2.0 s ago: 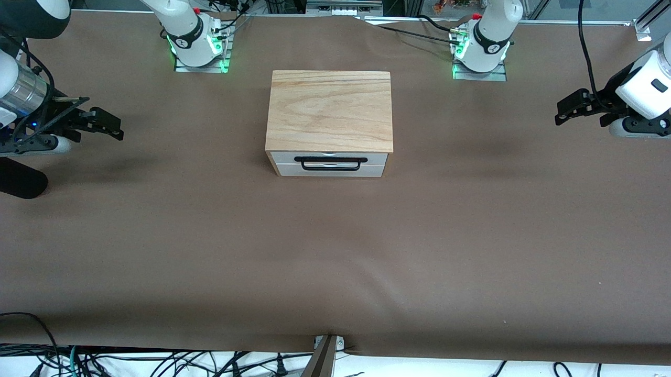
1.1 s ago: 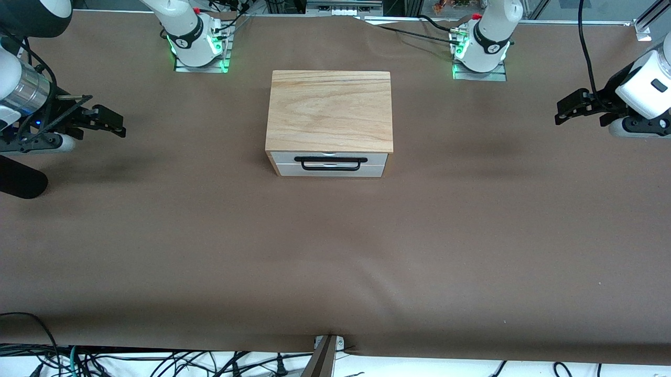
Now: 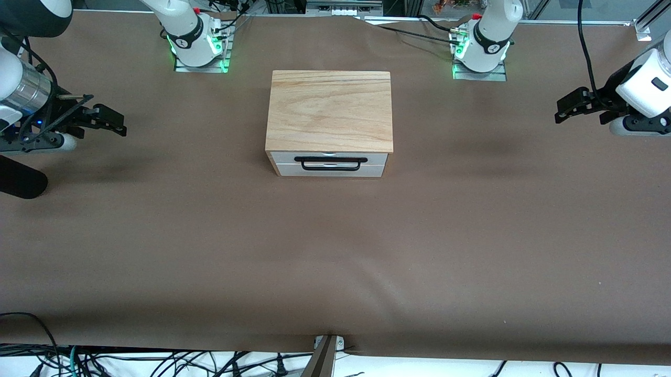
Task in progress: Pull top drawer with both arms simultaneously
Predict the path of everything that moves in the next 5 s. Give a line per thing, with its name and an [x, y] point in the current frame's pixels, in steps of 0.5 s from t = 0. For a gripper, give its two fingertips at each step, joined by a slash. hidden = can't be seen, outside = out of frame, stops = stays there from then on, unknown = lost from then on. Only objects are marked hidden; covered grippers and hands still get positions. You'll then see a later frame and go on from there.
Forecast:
robot's left gripper: [557, 118]/[598, 120] [557, 118]/[598, 120] [557, 118]/[598, 120] [551, 131]/[590, 132] [514, 173]/[549, 174] [463, 182]/[491, 184] [417, 177]/[434, 185] [391, 173]/[399, 186] [368, 164]/[370, 176] [360, 157]/[360, 170] [352, 159]/[353, 170]
robot's right gripper: [85, 135]/[123, 133] [86, 135]/[124, 133] [104, 138]/[141, 134] [179, 147]/[203, 142] [239, 157]/[256, 150] [272, 169]/[276, 156] [294, 173]/[293, 160] [302, 172]/[300, 161] [300, 175]/[298, 165] [305, 171]/[304, 163] [308, 169]/[308, 162]

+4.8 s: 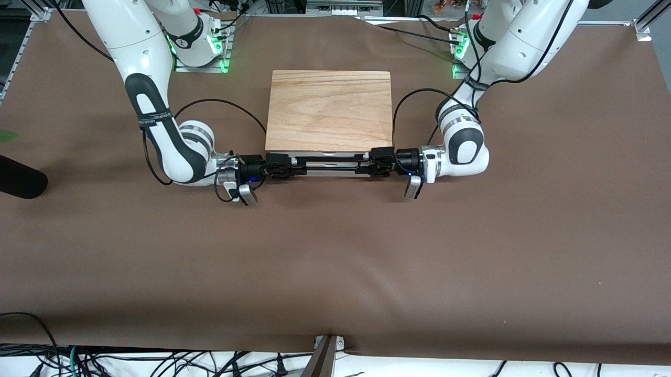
white-fronted wooden drawer with black handle: [329, 125] [329, 125] [329, 125] [329, 125] [329, 125] [329, 125] [329, 127] [329, 129] [329, 131] [330, 136] [330, 141]
robot's left gripper: [354, 159]/[354, 170] [351, 161]/[351, 169] [350, 163]/[350, 168] [350, 164]/[350, 167] [350, 164]/[350, 167] [350, 164]/[350, 167] [351, 165]/[351, 168] [351, 169]/[351, 171] [351, 172]/[351, 174] [351, 177]/[351, 180] [352, 182]/[351, 184]
robot's right gripper: [308, 170]/[307, 162] [310, 167]/[310, 164] [311, 166]/[311, 164] [311, 166]/[311, 164] [311, 166]/[311, 164] [311, 167]/[311, 164] [312, 168]/[312, 166] [312, 171]/[312, 169] [312, 174]/[312, 172] [312, 180]/[312, 178] [312, 185]/[312, 182]

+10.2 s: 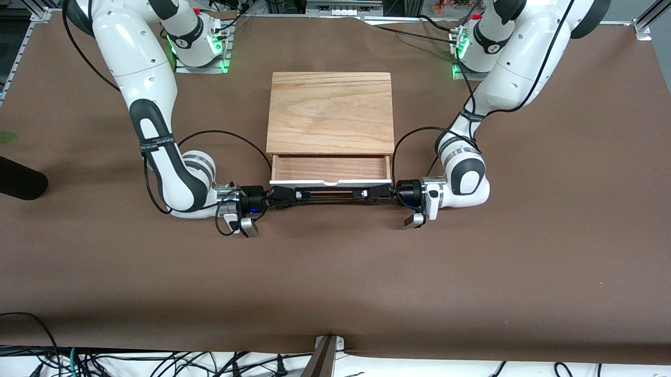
robot's left gripper: [352, 195]/[352, 196] [352, 197]/[352, 198] [352, 200]/[352, 201] [353, 203]/[353, 204] [353, 203]/[353, 204] [353, 203]/[353, 204] [369, 211]/[368, 212] [377, 210]/[375, 211] [389, 203]/[392, 205] [424, 187]/[437, 194] [472, 154]/[497, 166]
robot's right gripper: [311, 197]/[311, 195] [312, 199]/[312, 198] [312, 203]/[312, 201] [312, 205]/[312, 204] [312, 206]/[312, 204] [312, 206]/[312, 204] [282, 228]/[279, 220] [274, 222]/[274, 216] [245, 214]/[257, 206] [200, 202]/[226, 189] [139, 172]/[175, 157]

